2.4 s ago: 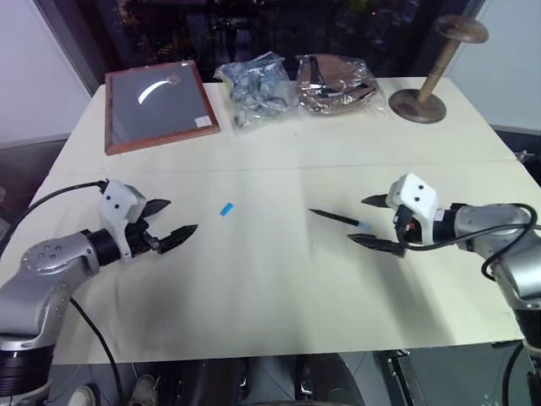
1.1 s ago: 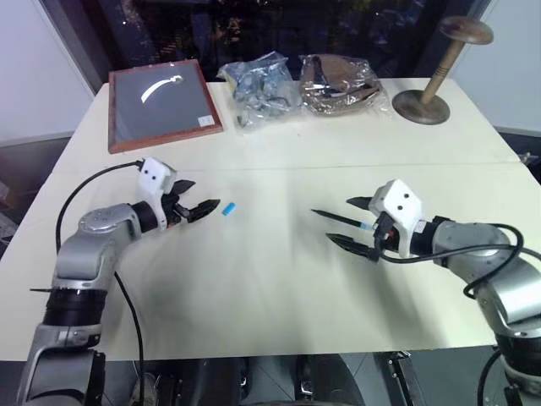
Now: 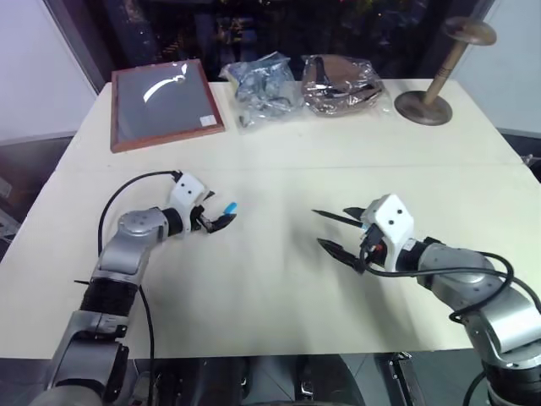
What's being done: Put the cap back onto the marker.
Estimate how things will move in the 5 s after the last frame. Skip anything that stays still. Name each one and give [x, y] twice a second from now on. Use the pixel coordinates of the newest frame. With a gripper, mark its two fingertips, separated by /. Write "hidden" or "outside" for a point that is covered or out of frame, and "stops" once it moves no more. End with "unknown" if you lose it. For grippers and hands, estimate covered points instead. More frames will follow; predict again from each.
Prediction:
blue marker cap: [228, 209] [229, 208] [224, 204] [216, 207] [217, 218] [215, 221] [214, 218] [224, 212] [235, 216] [246, 219] [249, 223]
black marker: [342, 219] [342, 219] [342, 219] [342, 219] [342, 219] [343, 220] [343, 221] [337, 220] [318, 217] [300, 214] [294, 216]
left gripper: [216, 193]/[237, 214] [217, 197]/[233, 211] [223, 200]/[228, 206] [217, 205]/[220, 211] [217, 215]/[220, 221] [215, 219]/[218, 224] [214, 215]/[218, 221] [224, 210]/[227, 216] [236, 213]/[238, 220] [247, 217]/[248, 224] [250, 220]/[251, 228]
right gripper: [342, 210]/[316, 239] [342, 210]/[315, 237] [342, 210]/[315, 237] [348, 203]/[324, 229] [352, 203]/[334, 228] [346, 212]/[338, 227] [343, 219]/[339, 226] [337, 218]/[335, 223] [319, 215]/[318, 221] [302, 211]/[301, 218] [297, 213]/[296, 220]

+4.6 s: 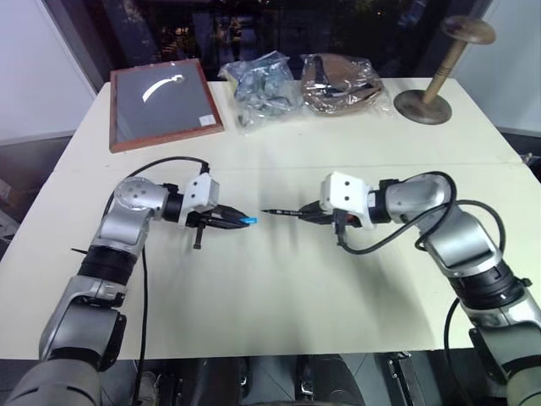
black marker: [296, 213] [293, 217] [293, 219] [292, 222] [289, 225] [291, 224] [291, 224] [289, 225] [286, 226] [281, 226] [278, 227]
right gripper: [298, 211]/[298, 217] [296, 213]/[295, 221] [297, 216]/[296, 223] [295, 218]/[294, 225] [292, 221]/[291, 228] [294, 221]/[293, 228] [294, 221]/[293, 228] [292, 221]/[291, 229] [290, 222]/[289, 230] [286, 222]/[286, 229] [283, 222]/[283, 230]

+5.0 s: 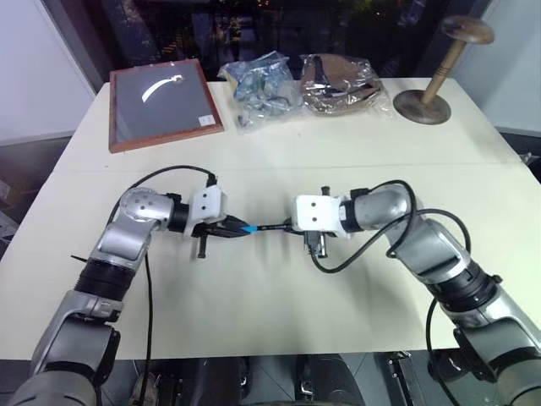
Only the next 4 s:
blue marker cap: [249, 228] [247, 229] [247, 227] [248, 225] [249, 225] [248, 223] [276, 200] [341, 187] [363, 202]
black marker: [278, 227] [275, 228] [275, 226] [275, 224] [276, 224] [276, 221] [303, 204] [358, 200] [378, 217]
left gripper: [250, 226]/[251, 233] [249, 226]/[250, 233] [249, 224]/[250, 231] [249, 223]/[250, 229] [249, 222]/[250, 229] [245, 220]/[248, 248] [226, 197]/[236, 228] [223, 195]/[241, 220] [224, 195]/[243, 219]
right gripper: [283, 222]/[283, 230] [280, 223]/[280, 231] [279, 221]/[279, 229] [280, 220]/[280, 228] [280, 220]/[280, 228] [279, 216]/[279, 223] [309, 201]/[307, 208] [362, 201]/[360, 206] [379, 214]/[375, 220]

